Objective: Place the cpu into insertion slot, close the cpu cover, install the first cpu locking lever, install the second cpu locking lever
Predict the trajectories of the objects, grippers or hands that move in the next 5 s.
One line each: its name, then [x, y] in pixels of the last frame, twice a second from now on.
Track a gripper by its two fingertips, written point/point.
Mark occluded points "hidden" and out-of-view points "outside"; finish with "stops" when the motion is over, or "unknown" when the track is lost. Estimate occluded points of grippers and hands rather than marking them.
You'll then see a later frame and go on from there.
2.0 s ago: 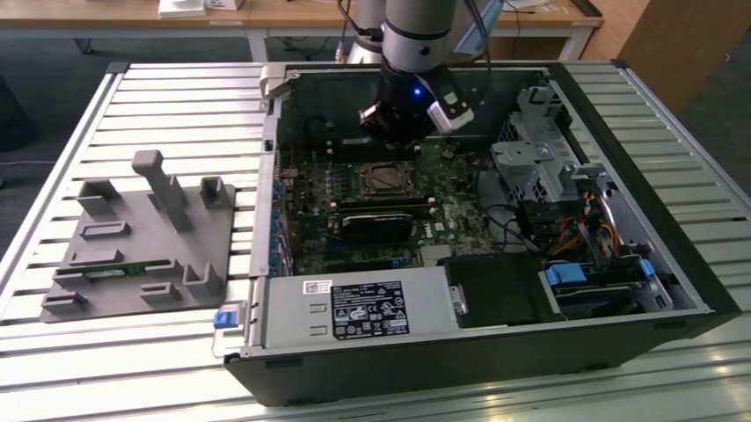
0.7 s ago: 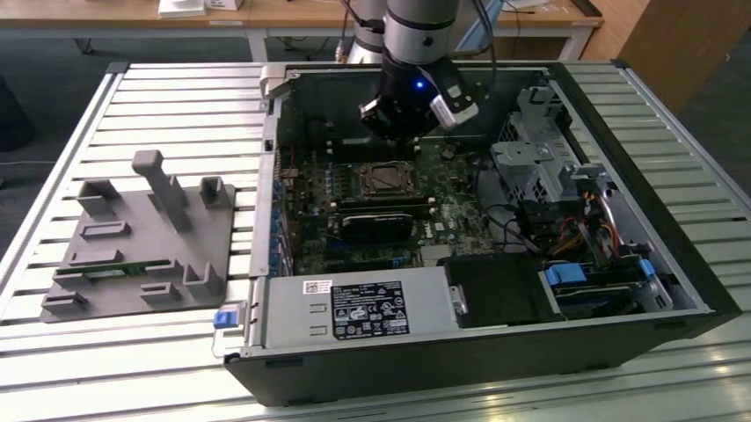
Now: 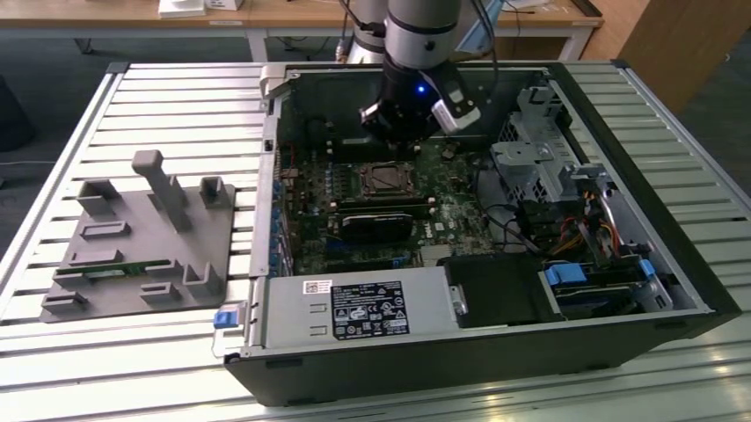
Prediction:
gripper: [398, 166]/[398, 166] [399, 170]/[398, 170] [399, 173]/[399, 173] [399, 177]/[399, 177] [399, 177]/[399, 177] [399, 177]/[399, 177] [399, 178]/[399, 178] [400, 179]/[399, 179] stops

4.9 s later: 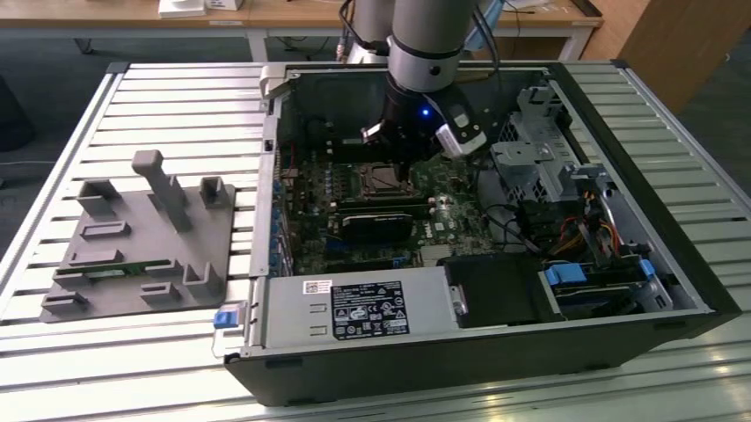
metal CPU locking lever: [399, 179] [399, 179] [399, 179] [396, 181] [392, 183] [389, 185] [388, 186] stops
gripper: [400, 185]/[400, 185] [400, 185]/[399, 185] [401, 190]/[400, 190] [398, 193]/[397, 193] [384, 195]/[384, 195] [379, 196]/[379, 196] [379, 198]/[378, 198] [377, 201]/[376, 201] [375, 200]/[375, 200] [371, 201]/[371, 201] [368, 203]/[368, 203]

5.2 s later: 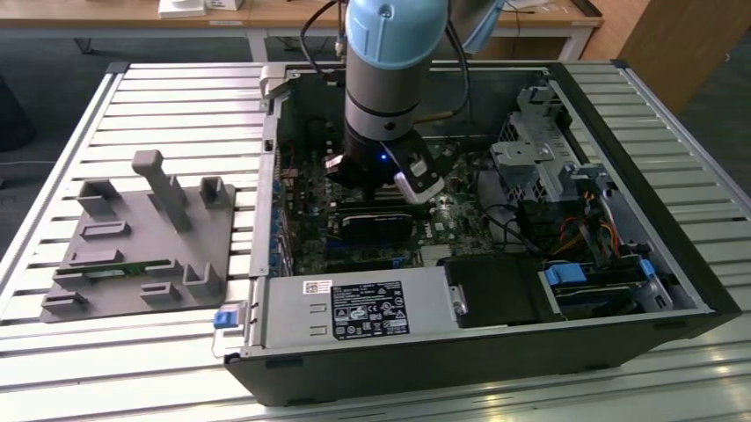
gripper: [368, 203]/[367, 203] [366, 204]/[366, 204] [363, 204]/[363, 204] [362, 202]/[361, 202] [361, 202]/[361, 202] [360, 200]/[360, 200] [358, 198]/[358, 198] [357, 199]/[357, 199] [357, 197]/[357, 198] [357, 190]/[357, 191] [358, 182]/[357, 182]

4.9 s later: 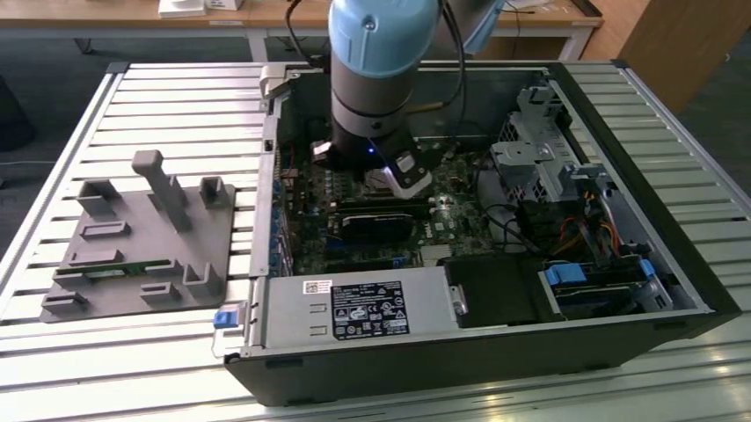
gripper: [358, 184]/[357, 184] [359, 177]/[358, 177] [371, 176]/[370, 176] [384, 175]/[384, 175] [387, 176]/[386, 176] [388, 182]/[387, 182] [389, 191]/[389, 191] [386, 193]/[385, 193] [377, 194]/[377, 194] stops

